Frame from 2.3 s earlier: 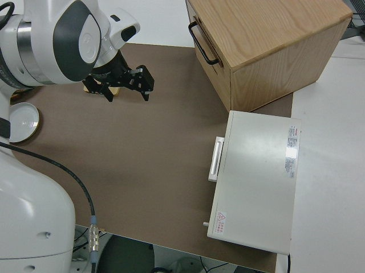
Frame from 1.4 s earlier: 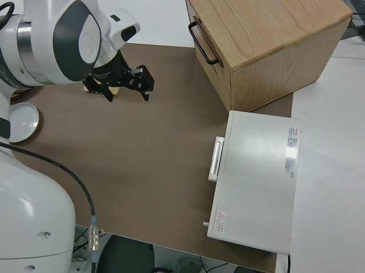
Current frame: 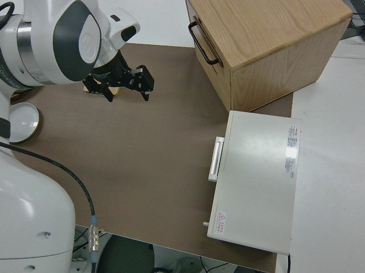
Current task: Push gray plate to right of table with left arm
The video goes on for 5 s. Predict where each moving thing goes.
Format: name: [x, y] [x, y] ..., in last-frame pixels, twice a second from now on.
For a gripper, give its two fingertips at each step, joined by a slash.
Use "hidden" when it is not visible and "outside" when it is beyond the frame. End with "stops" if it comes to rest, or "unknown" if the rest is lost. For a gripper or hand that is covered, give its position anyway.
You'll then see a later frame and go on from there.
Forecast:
gray plate: [19, 122] [19, 122] [19, 122] [19, 122] [19, 122] [19, 122] [19, 122] [19, 123] [20, 125] [23, 124] [27, 124]
left gripper: outside outside outside outside outside outside outside outside [5, 126]/[3, 129] [9, 126]/[7, 129] [13, 126]/[12, 129]

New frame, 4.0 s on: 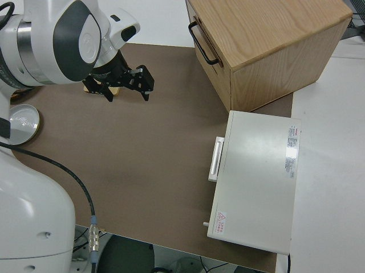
gray plate: [20, 125] [23, 124] [27, 124] [35, 125] [51, 129] [68, 133] [79, 137] [90, 141] [96, 143] [101, 145] [103, 146]
left gripper: [5, 126]/[3, 129] [9, 126]/[7, 129] [13, 126]/[12, 129] [21, 127]/[20, 130] [37, 133]/[35, 135] [53, 138]/[51, 141] [64, 144]/[62, 146] [75, 149]/[72, 152] [82, 151]/[73, 156] [90, 153]/[73, 161] [88, 150]/[67, 157]

